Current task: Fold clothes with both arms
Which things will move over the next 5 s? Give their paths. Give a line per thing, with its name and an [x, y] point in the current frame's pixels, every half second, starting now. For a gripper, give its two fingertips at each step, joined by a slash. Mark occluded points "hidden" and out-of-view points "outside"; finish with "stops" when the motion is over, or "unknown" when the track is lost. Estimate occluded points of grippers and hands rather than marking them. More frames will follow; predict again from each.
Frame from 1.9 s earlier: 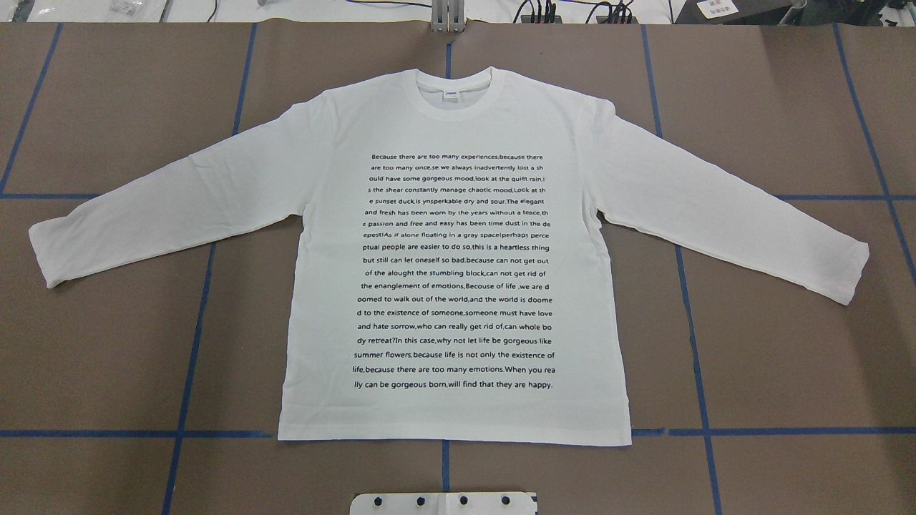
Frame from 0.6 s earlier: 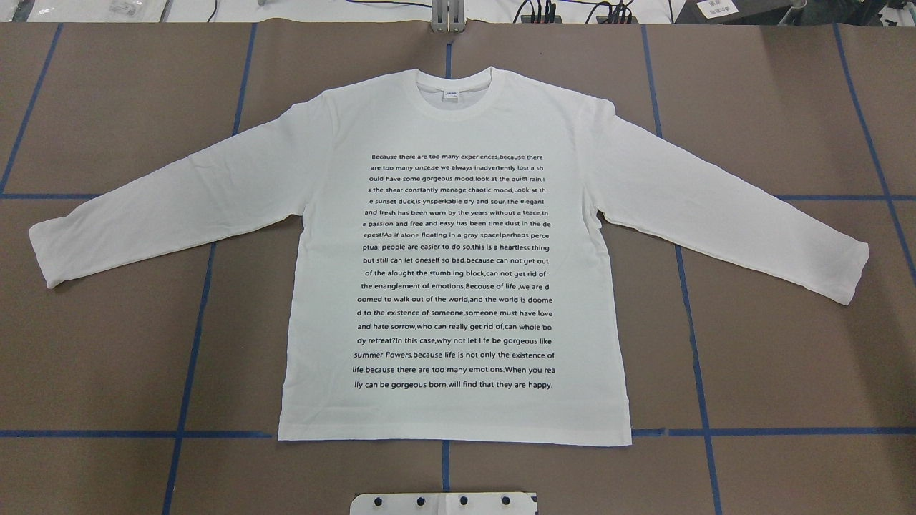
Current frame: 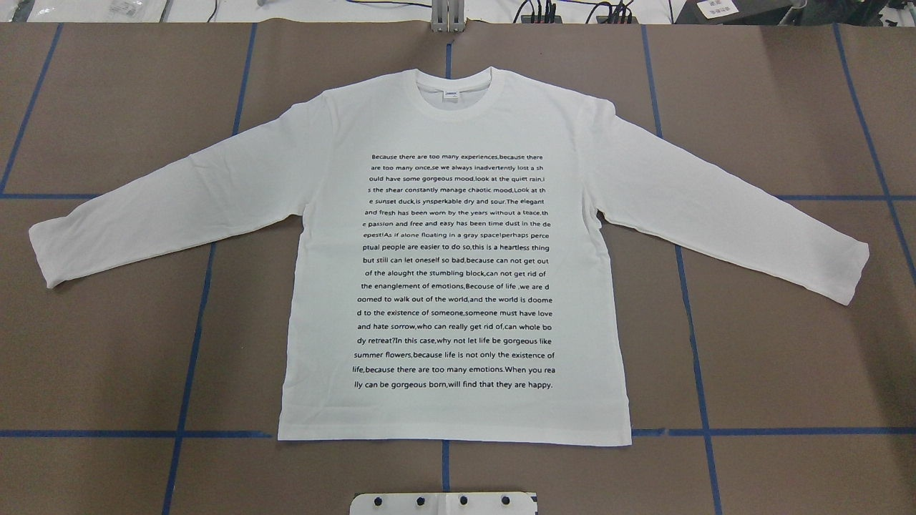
white long-sleeved printed shirt: [452, 249] [452, 249] [452, 249] [452, 249] [452, 249] [452, 249] [453, 248] [454, 248] [453, 245] [438, 243] [421, 245]
robot's right gripper: outside [896, 232]/outside [867, 243]/[903, 239] [856, 250]/[886, 246] [848, 251]/[876, 247] [849, 253]/[872, 249] [858, 250]/[860, 250] [865, 230]/[866, 230] [844, 169]/[845, 169] [723, 82]/[725, 82] [520, 48]/[522, 48]

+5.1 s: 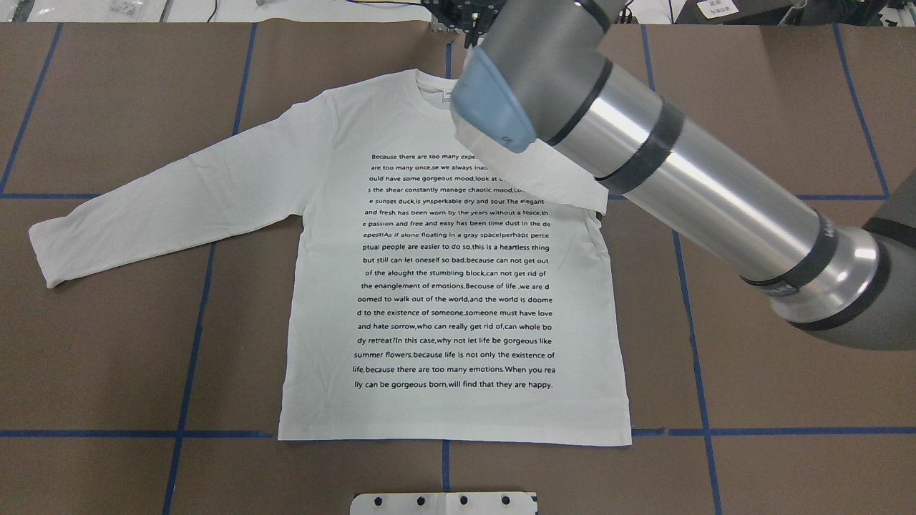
robot's left gripper: outside outside outside outside outside outside outside outside/[33, 271] [31, 260]/[64, 291] [45, 265]/[70, 288] [52, 270]/[68, 284]
robot's right gripper: [470, 46]/[471, 46] [359, 89]/[361, 89] [317, 93]/[338, 97] [307, 69]/[367, 80] [427, 46]/[486, 51] [611, 41]/[667, 38] [792, 96]/[843, 85] [862, 142]/[915, 129] [869, 143]/outside stops

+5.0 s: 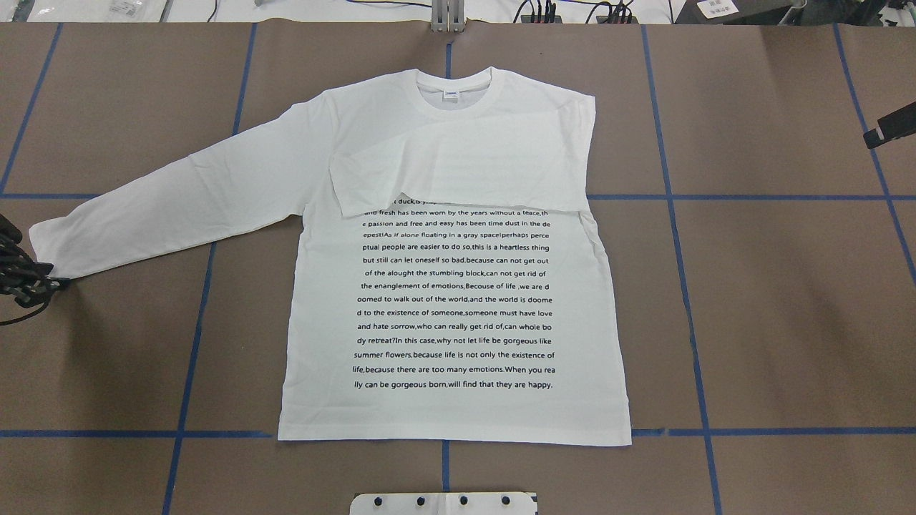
white long-sleeved printed shirt: [412, 250] [413, 250] [420, 250] [429, 250] [445, 255] [453, 260] stops
robot's left gripper: [52, 269]/[68, 285] [65, 273]/[65, 274] [100, 212]/[100, 212] [169, 100]/[170, 100] [323, 37]/[324, 37] [485, 69]/[486, 69] [540, 165]/[545, 166] [509, 175]/[547, 190] [424, 104]/[473, 131] [303, 46]/[345, 86] [272, 36]/[311, 83]
robot's right gripper: [869, 142]/outside [869, 140]/outside [870, 142]/outside [870, 143]/outside [873, 146]/outside [882, 148]/outside [885, 149]/outside [882, 145]/outside [798, 124]/[852, 113] [649, 128]/[703, 121] [533, 132]/[582, 130]

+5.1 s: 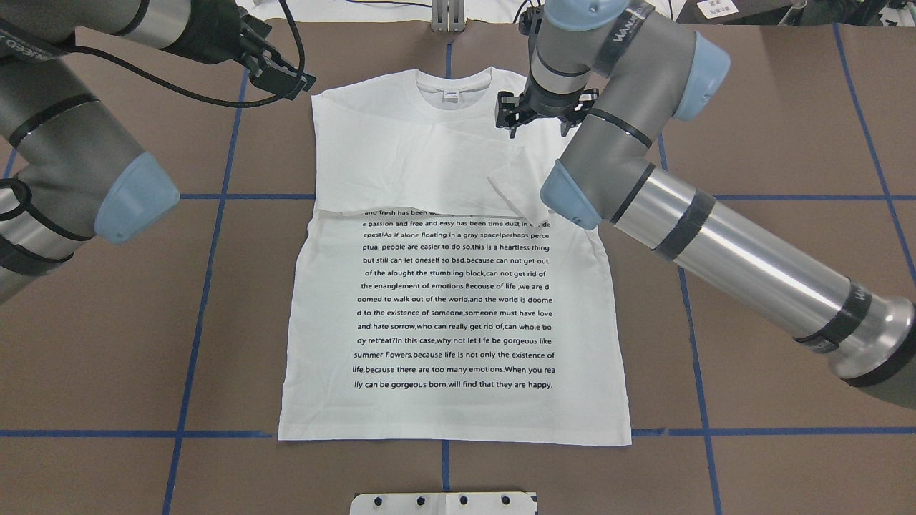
robot's left gripper: [270, 35]/[310, 82] [265, 35]/[306, 84] [265, 34]/[305, 84] [264, 34]/[305, 83] [263, 35]/[304, 84] [258, 43]/[298, 91] [257, 48]/[297, 95] [258, 51]/[298, 98] [250, 79]/[295, 115] [241, 186]/[290, 208] [258, 331]/[310, 341]
robot's right gripper: [514, 134]/[561, 133] [481, 150]/[514, 150] [482, 173]/[506, 172] [486, 180]/[508, 178] [498, 174]/[499, 174] [533, 168]/[534, 168] [571, 167]/[572, 167] [575, 159]/[594, 156] [564, 144]/[616, 142] [590, 231]/[647, 236] [585, 340]/[645, 346]

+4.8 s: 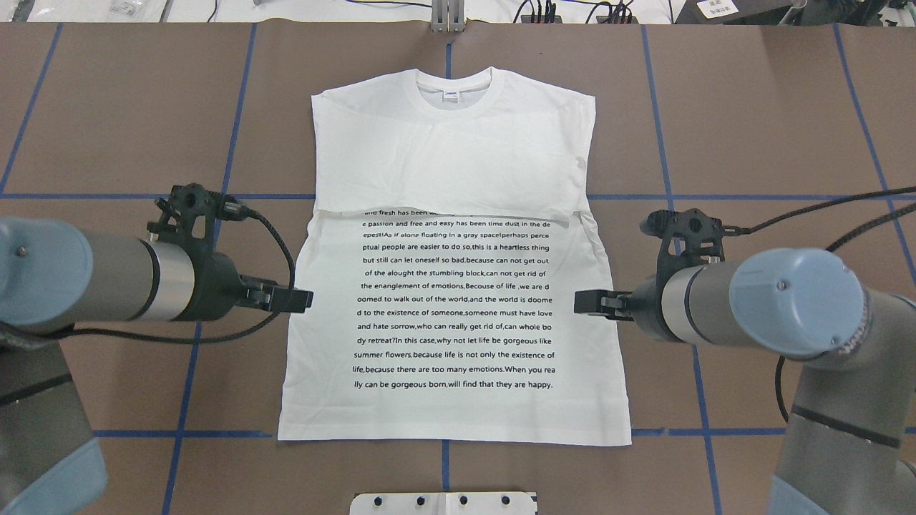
robot's left gripper: [257, 286]/[309, 299] [246, 415]/[298, 421] [266, 458]/[309, 460] [275, 453]/[309, 454] [271, 432]/[305, 432] [285, 428]/[317, 428] [290, 424]/[320, 423] [293, 421]/[294, 421] [298, 421]/[300, 421] [307, 418]/[309, 418] [309, 413]/[311, 413]
robot's right gripper: [584, 308]/[642, 315] [587, 374]/[647, 379] [586, 379]/[646, 384] [587, 377]/[647, 382] [587, 377]/[647, 382] [587, 377]/[647, 382] [587, 377]/[647, 382] [587, 377]/[647, 382] [595, 379]/[654, 384] [612, 387]/[664, 394] [609, 405]/[636, 408]

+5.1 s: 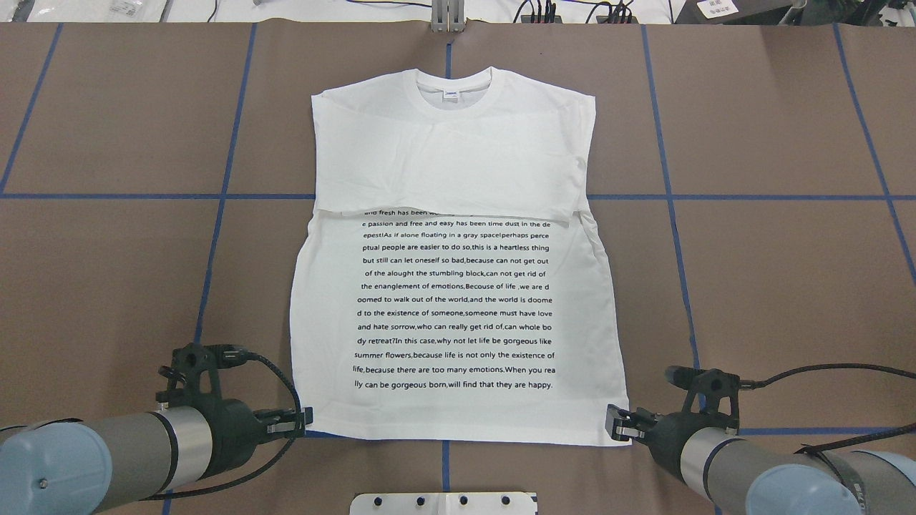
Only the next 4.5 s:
white long-sleeved printed shirt: [455, 263] [455, 263] [455, 263] [455, 263] [458, 277] [460, 307] [455, 277] [455, 248] [457, 237] [458, 232]
robot's left gripper: [309, 413]/[311, 413] [309, 410]/[311, 410] [307, 407]/[309, 407] [307, 407]/[308, 407] [300, 410]/[302, 410] [262, 426]/[264, 426] [273, 363]/[276, 363] [276, 302]/[278, 302] [284, 298]/[286, 298] [327, 285]/[329, 285]
robot's right gripper: [609, 410]/[636, 413] [609, 425]/[636, 427] [610, 435]/[633, 436] [623, 436]/[626, 436] [638, 441]/[639, 441] [691, 431]/[692, 431] [671, 354]/[673, 354] [647, 260]/[649, 260] [647, 249]/[649, 249] [647, 248]/[649, 248]

